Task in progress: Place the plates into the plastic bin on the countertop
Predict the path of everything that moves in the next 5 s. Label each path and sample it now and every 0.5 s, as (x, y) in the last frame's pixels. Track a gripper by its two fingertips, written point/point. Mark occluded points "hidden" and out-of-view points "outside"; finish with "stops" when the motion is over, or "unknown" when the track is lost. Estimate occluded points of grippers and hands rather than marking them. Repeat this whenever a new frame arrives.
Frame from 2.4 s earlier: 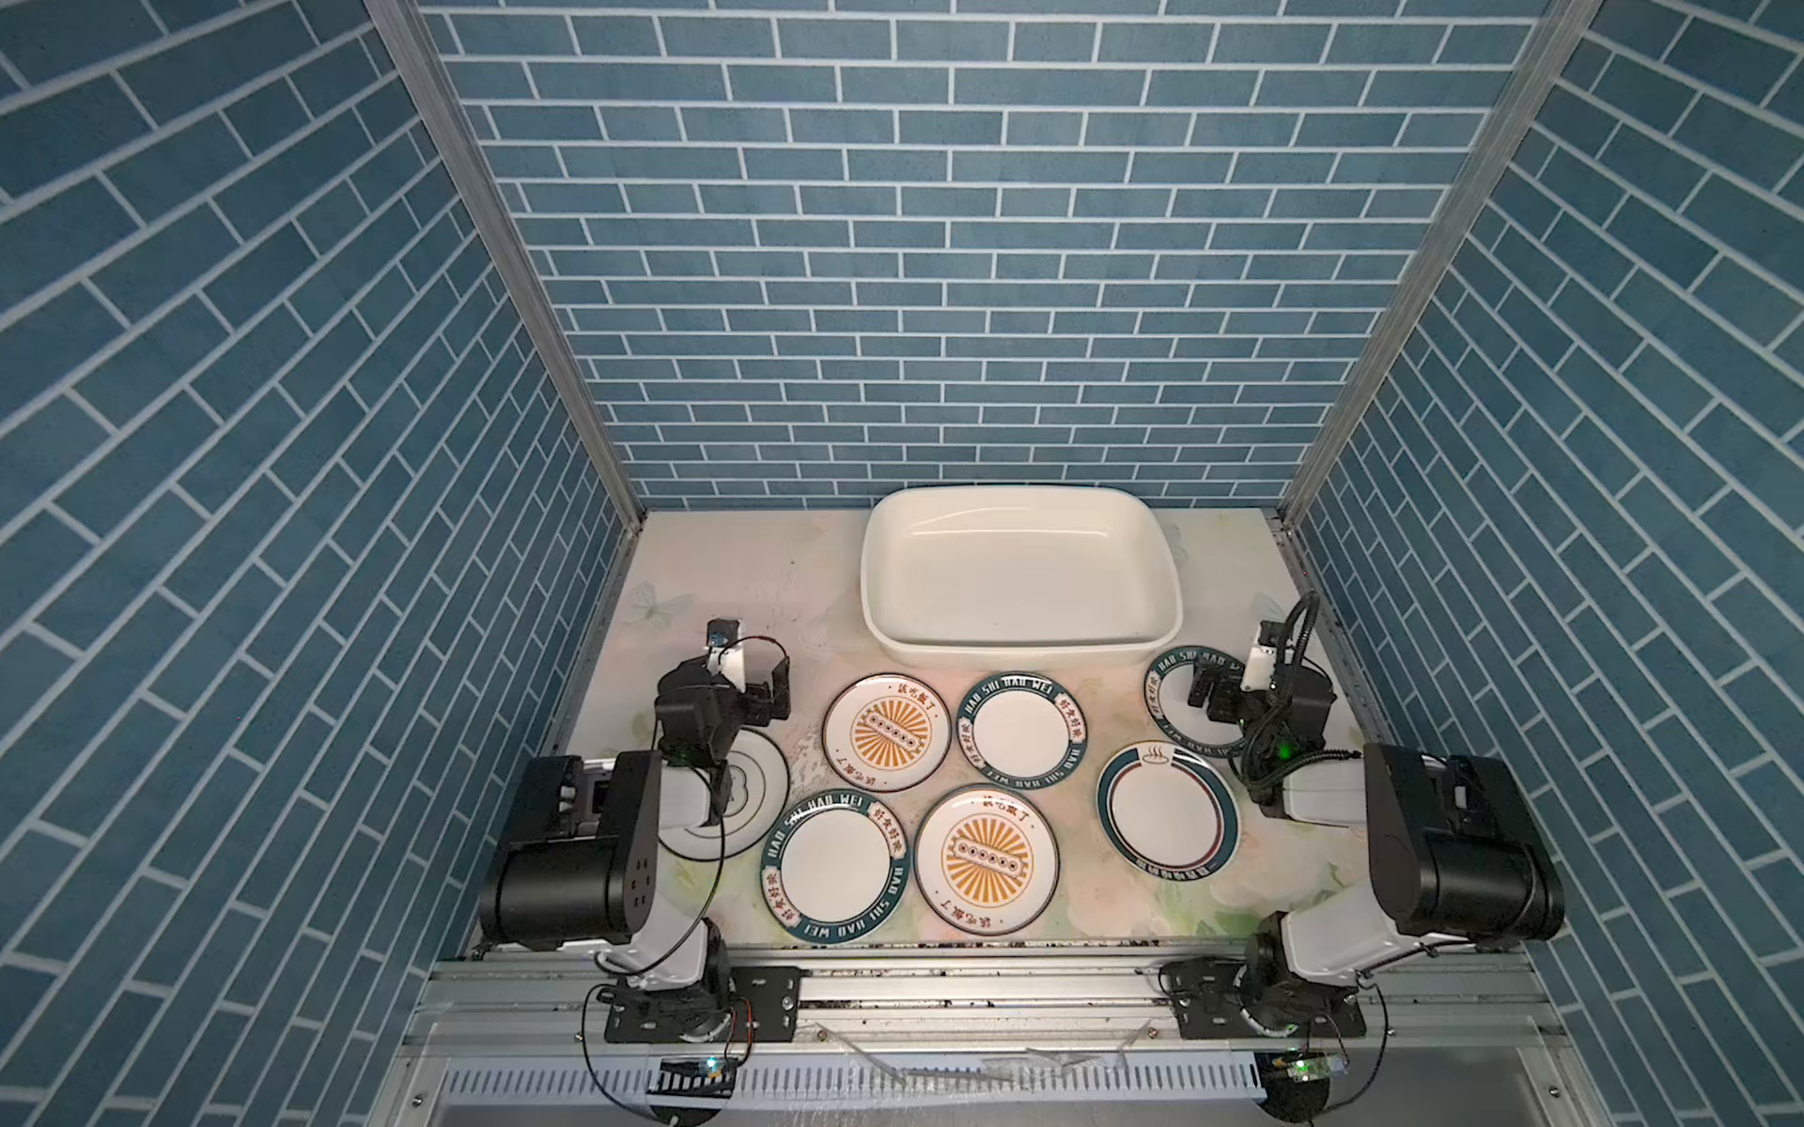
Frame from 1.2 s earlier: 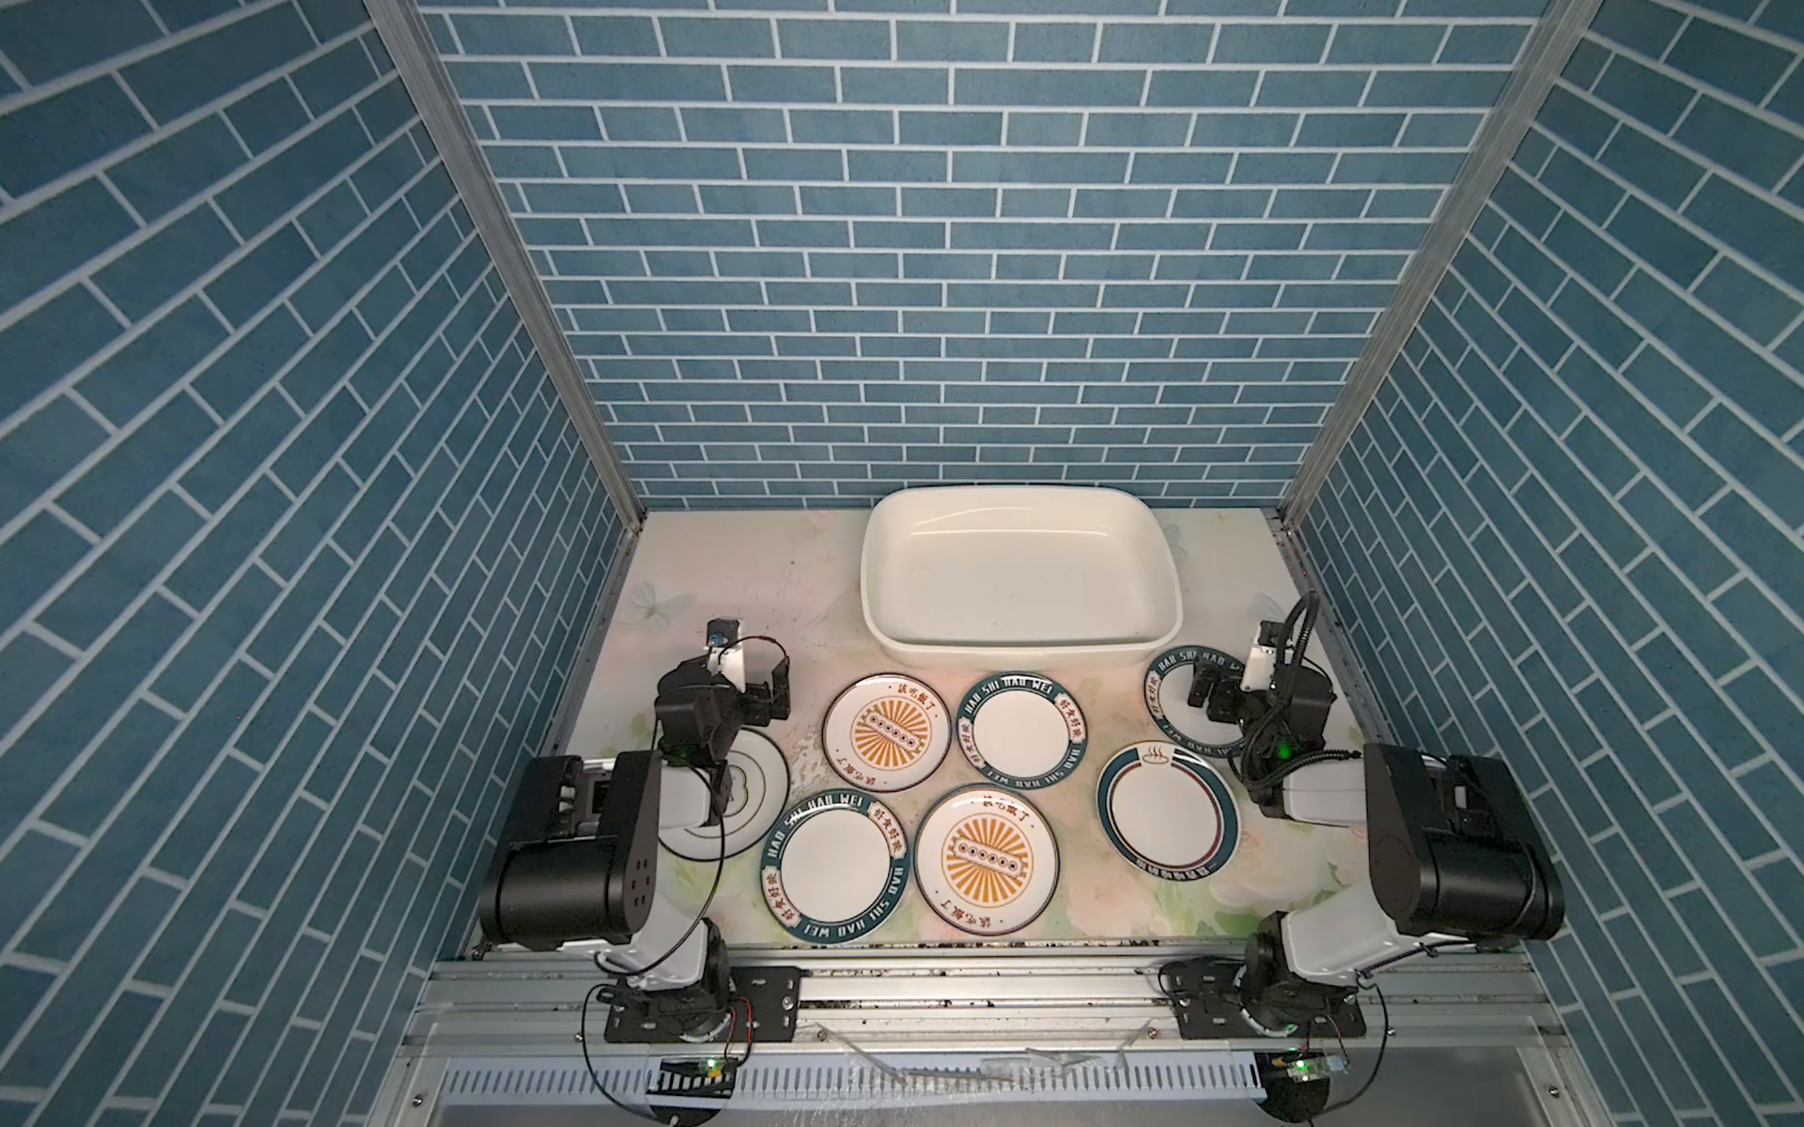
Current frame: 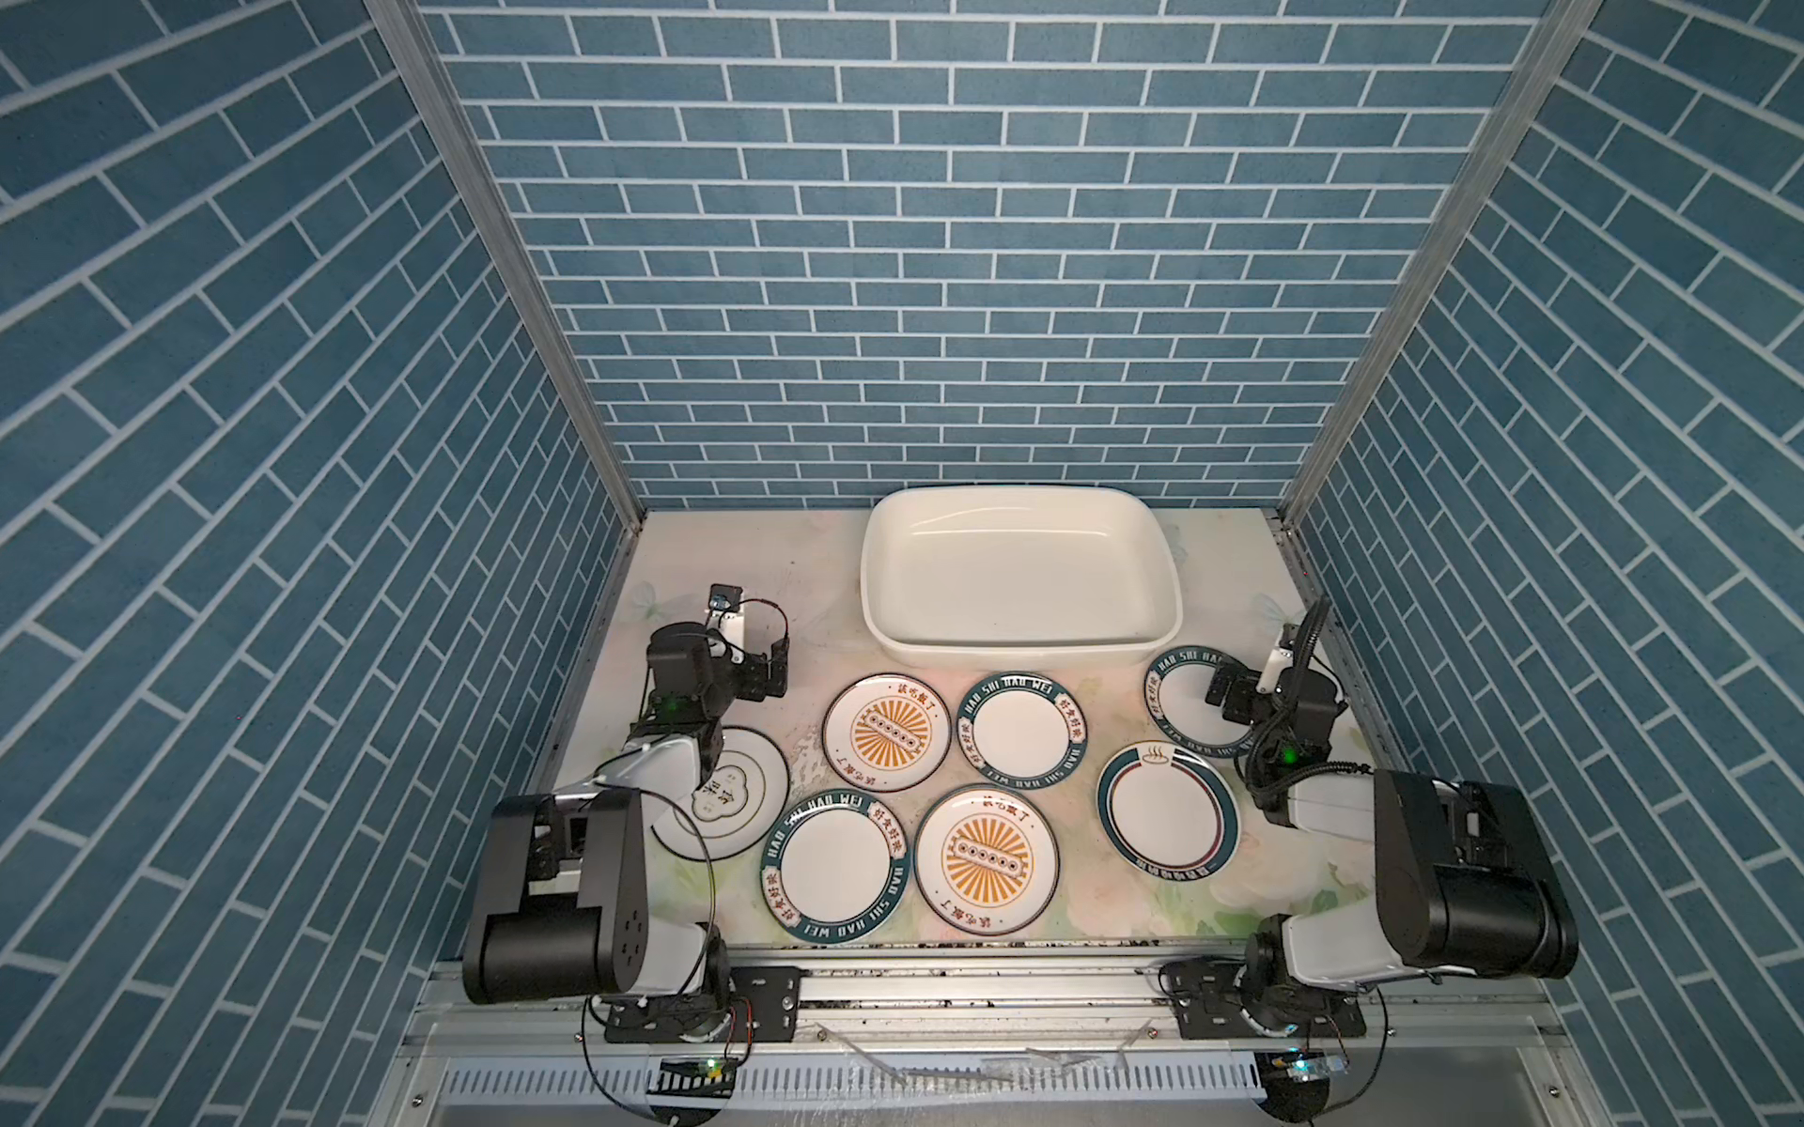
robot's left gripper: (720, 632)/(787, 643) (720, 633)/(786, 645) (712, 622)/(780, 636) (749, 615)/(815, 635) (767, 622)/(829, 641) stops
robot's right gripper: (1226, 659)/(1296, 675) (1262, 606)/(1333, 635) (1261, 682)/(1326, 723) (1238, 729)/(1285, 767) (1251, 761)/(1278, 801) (1254, 740)/(1271, 775) (1246, 737)/(1258, 766) (1245, 728)/(1251, 747) (1248, 736)/(1251, 746) stops

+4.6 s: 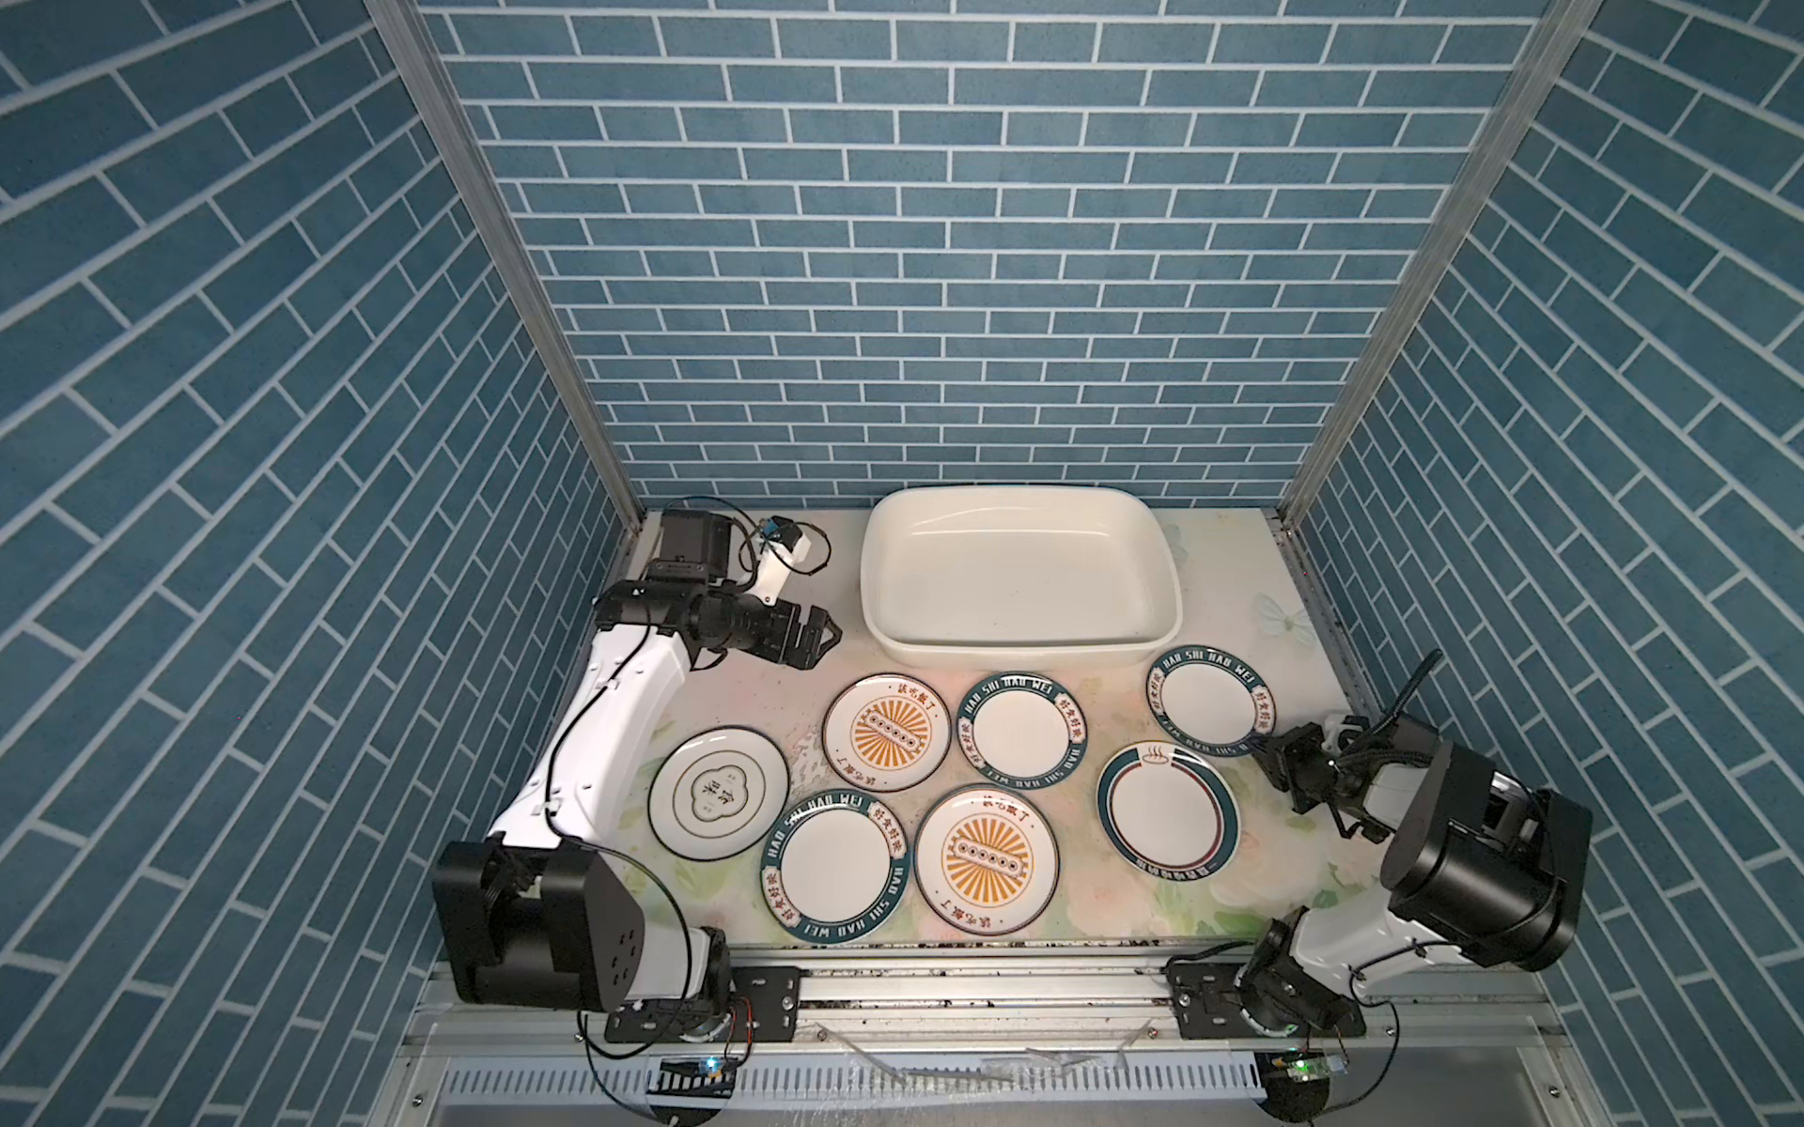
green-rimmed lettered plate: (1209, 699) (1215, 704) (1223, 702) (1232, 696) (1241, 689) (1249, 682) (1232, 625) (1116, 558) (978, 547) (953, 575) (946, 582)
robot's right gripper: (1250, 743)/(1251, 746) (1256, 746)/(1257, 748) (1266, 743)/(1266, 745) (1280, 740)/(1281, 743) (1290, 736)/(1290, 738) (1298, 724)/(1299, 726) (1284, 664)/(1285, 666) (1168, 580)/(1170, 581) (1030, 553)/(1032, 555) (999, 578)/(1000, 578) (990, 583)/(991, 584)

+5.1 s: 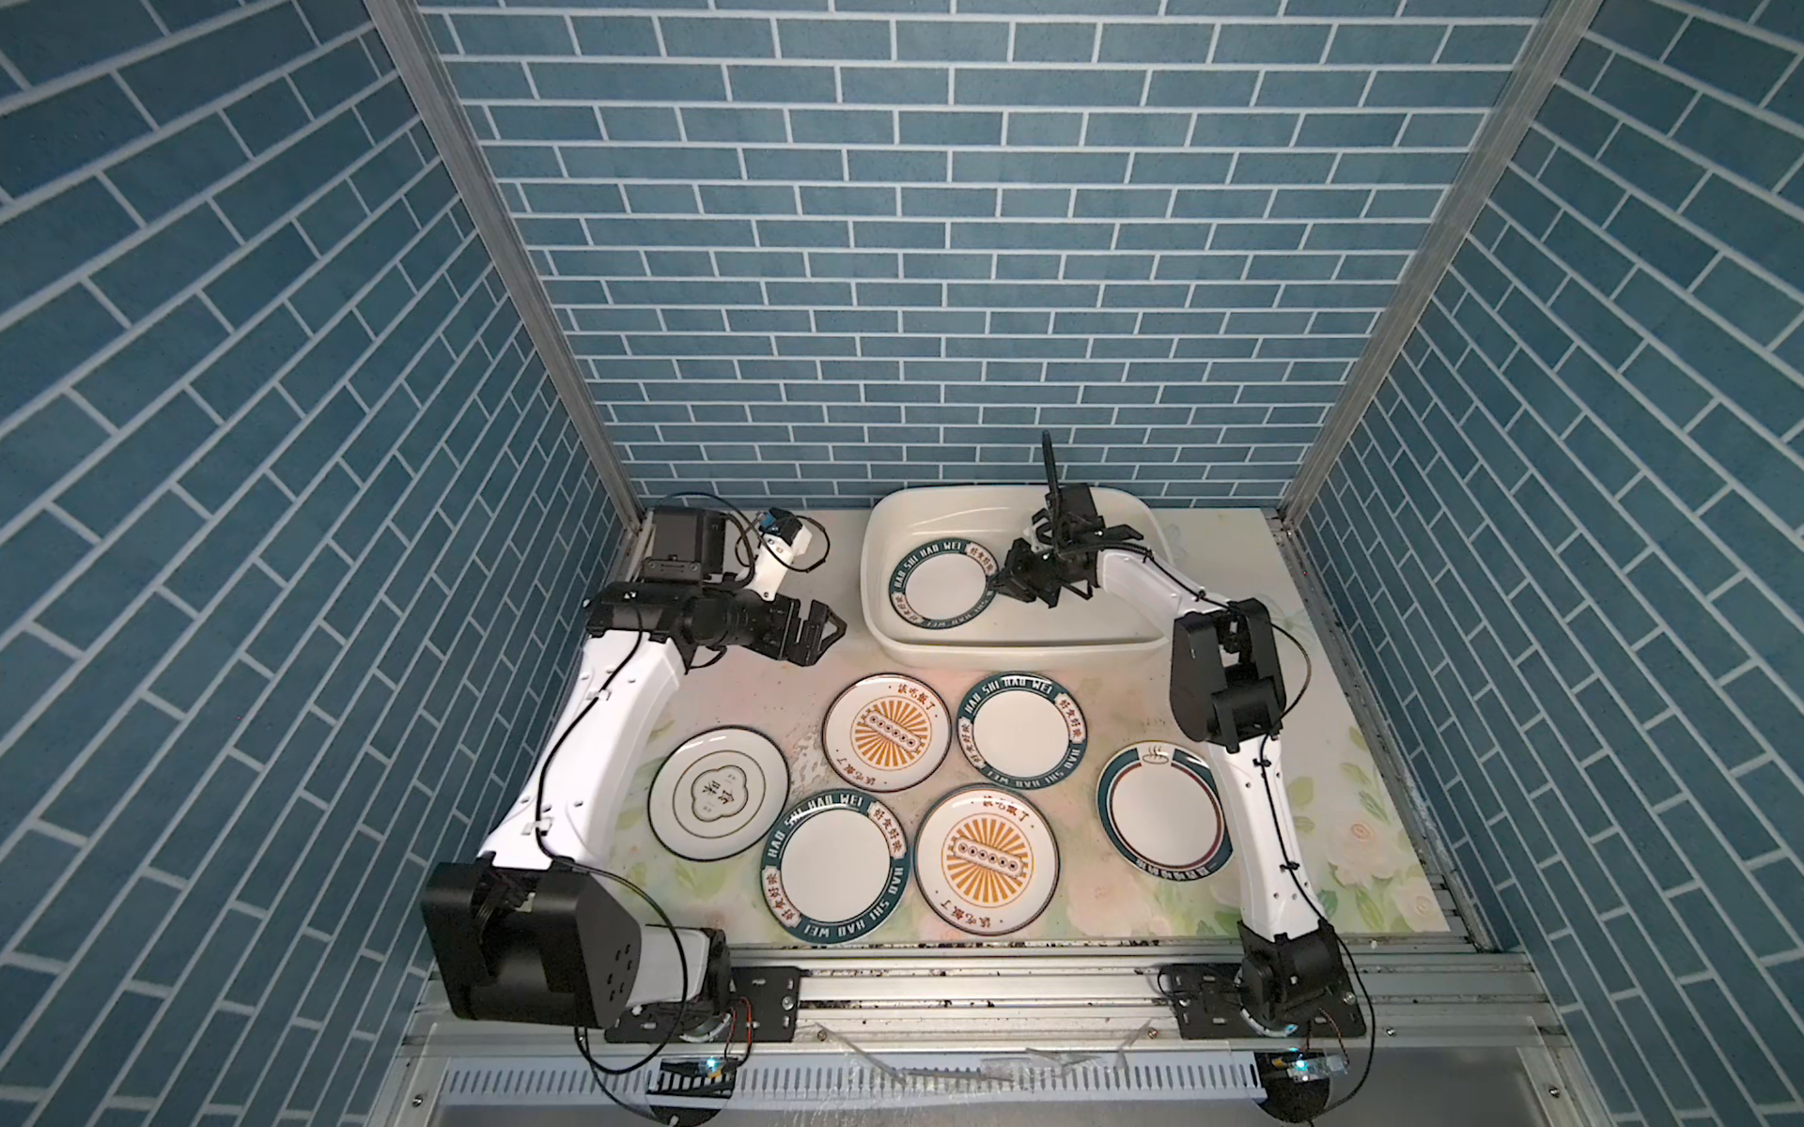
robot's left gripper: (784, 608)/(843, 629) (784, 606)/(844, 627) (780, 599)/(841, 622) (781, 597)/(841, 621) (807, 603)/(861, 632) (821, 616)/(872, 646) stops
robot's right gripper: (989, 585)/(990, 586) (992, 589)/(1001, 595) (1030, 571)/(1043, 577) (1138, 579)/(1161, 588) (1223, 737)/(1247, 755) (1245, 798)/(1269, 823) (1234, 830)/(1257, 858) (1213, 844)/(1231, 872) (1206, 840)/(1218, 860) (1207, 839)/(1214, 852) (1207, 837)/(1211, 845)

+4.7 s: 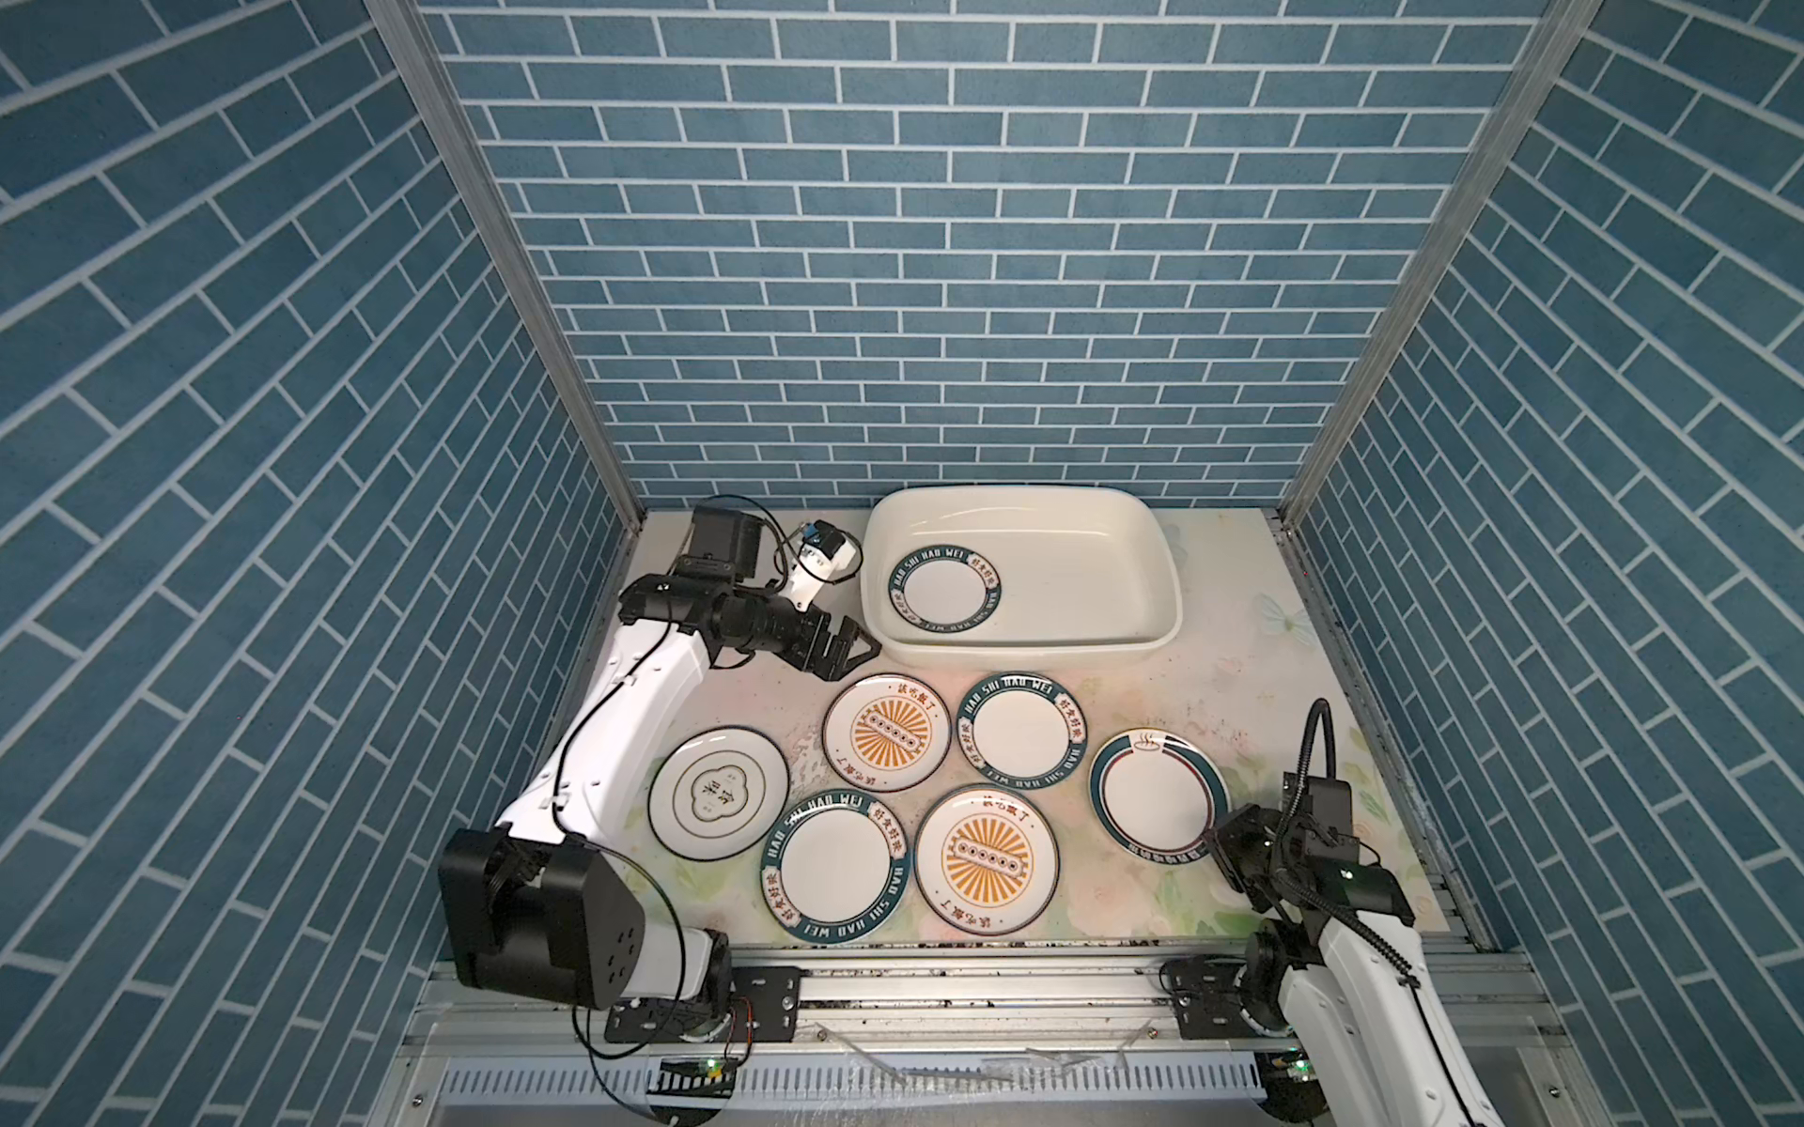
plate with green and red rings: (1159, 795) (1161, 790) (1161, 785) (1163, 789) (1168, 788) (1173, 782) (1173, 769) (1172, 729) (1161, 676) (1124, 621) (1050, 563)
robot's left gripper: (827, 621)/(878, 650) (828, 622)/(879, 650) (828, 620)/(879, 648) (825, 612)/(878, 641) (823, 611)/(876, 641) (823, 609)/(875, 639) (822, 609)/(875, 639) (815, 608)/(871, 637) (809, 604)/(867, 632) (802, 601)/(861, 629) (789, 598)/(849, 622)
robot's right gripper: (1206, 838)/(1212, 848) (1208, 833)/(1212, 840) (1209, 828)/(1210, 832) (1212, 826)/(1214, 829) (1222, 822)/(1224, 824) (1234, 815)/(1236, 817) (1234, 799)/(1236, 801) (1237, 758)/(1238, 761) (1233, 695)/(1235, 697) (1185, 639)/(1187, 640) (1108, 561)/(1109, 562)

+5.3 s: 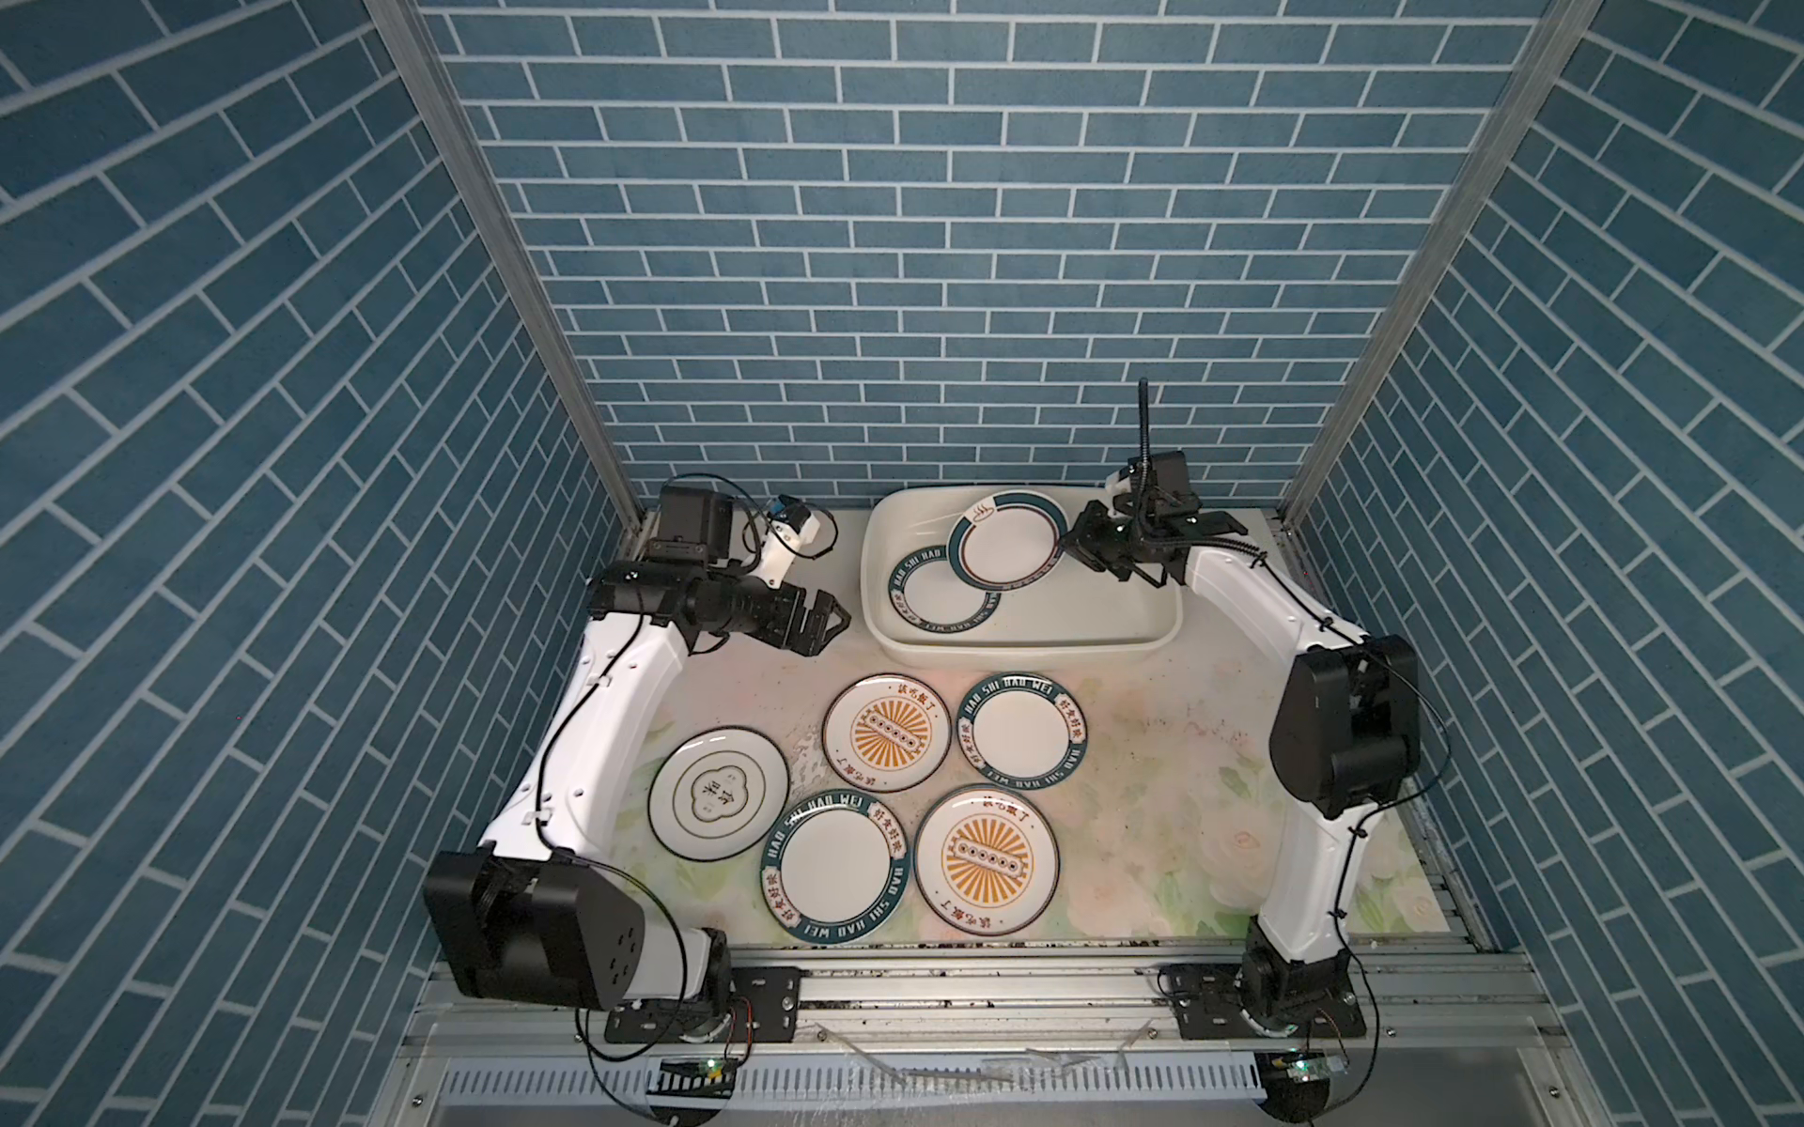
plate with green and red rings: (1006, 541) (958, 572) (953, 578) (950, 578) stops
robot's right gripper: (1059, 542)/(1060, 543) (1007, 566)/(1008, 567) (1001, 573)/(1003, 574) (997, 574)/(1000, 576) (993, 581)/(999, 585) (991, 581)/(1000, 588) (985, 583)/(995, 590) (1003, 583)/(1017, 589) (1080, 535)/(1098, 541) (1129, 724)/(1148, 733) (1091, 759)/(1108, 771)

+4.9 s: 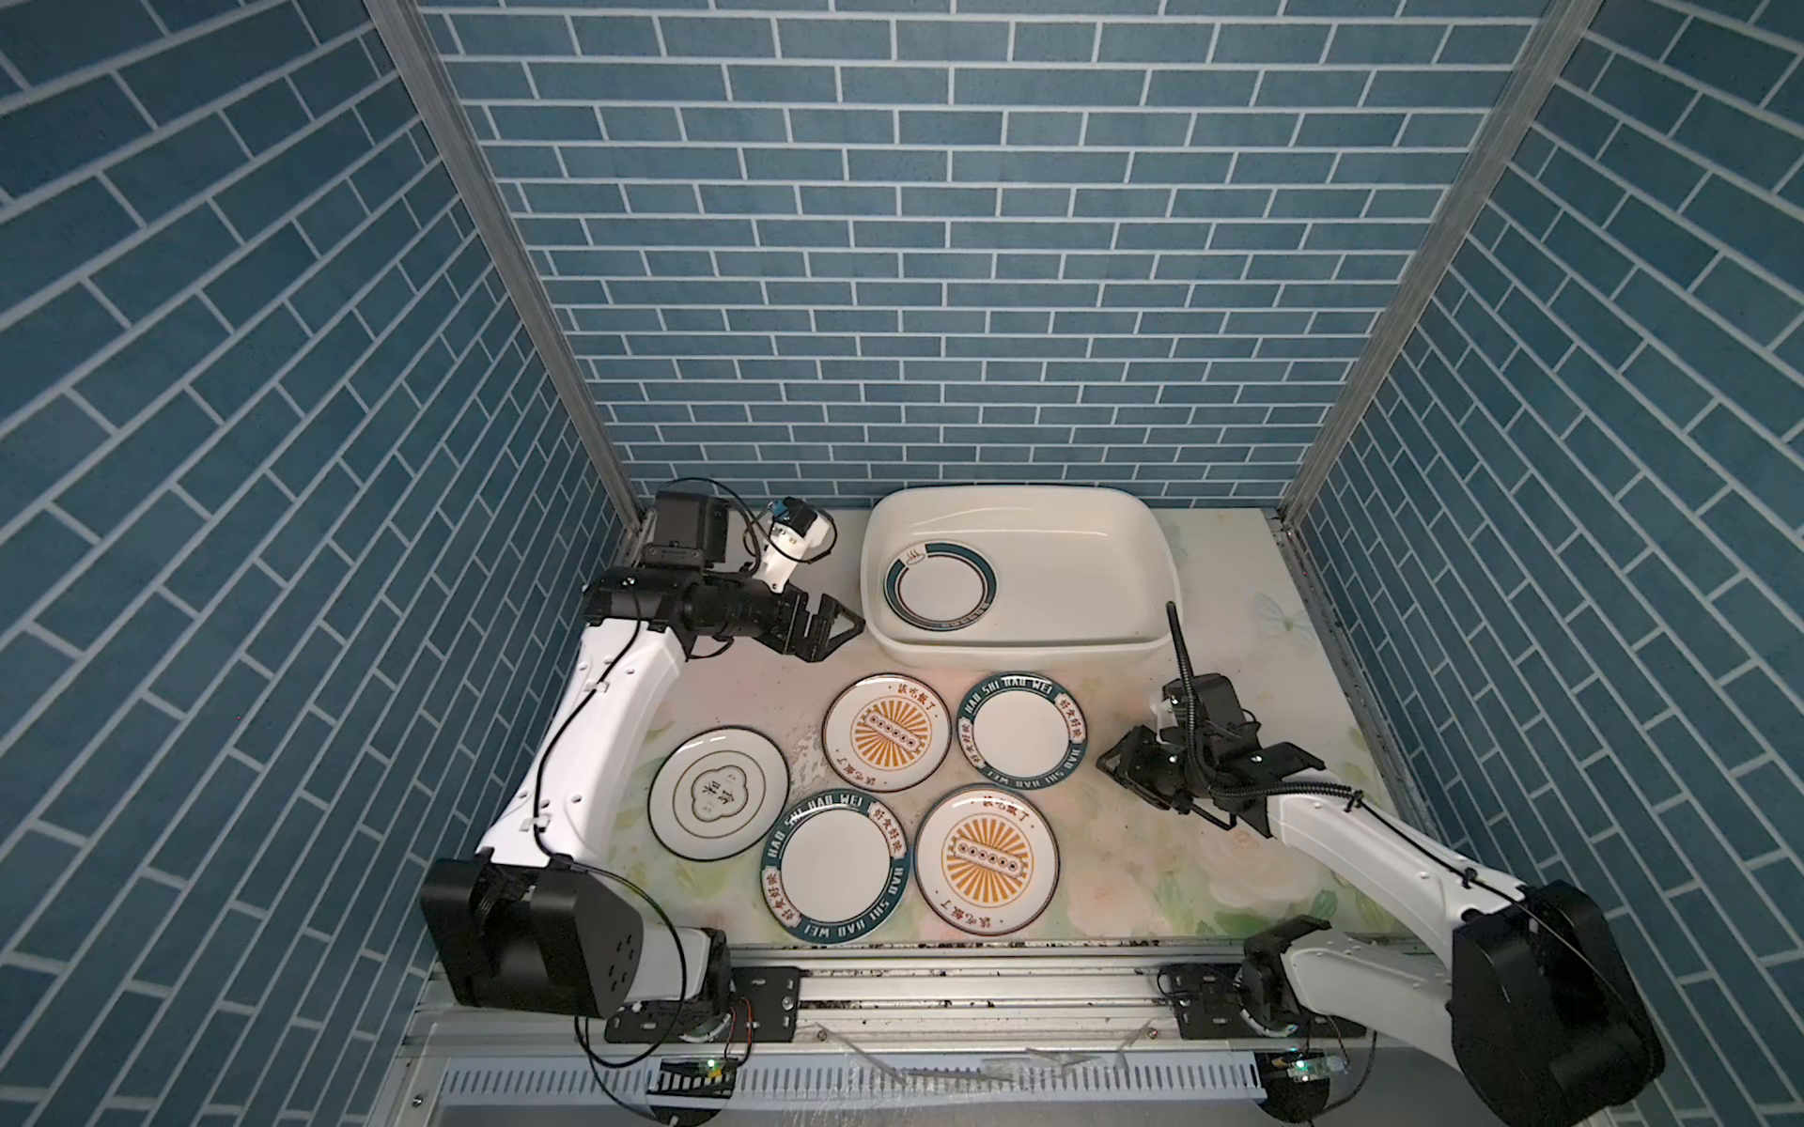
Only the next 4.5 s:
robot's right gripper: (1099, 763)/(1117, 774) (1077, 752)/(1092, 763) (1068, 747)/(1081, 757) (1068, 745)/(1077, 753) (1071, 748)/(1076, 753) (1072, 748)/(1075, 751) (1069, 746)/(1071, 747) (1070, 746)/(1072, 748) (1080, 750)/(1082, 751) (1085, 752)/(1086, 754)

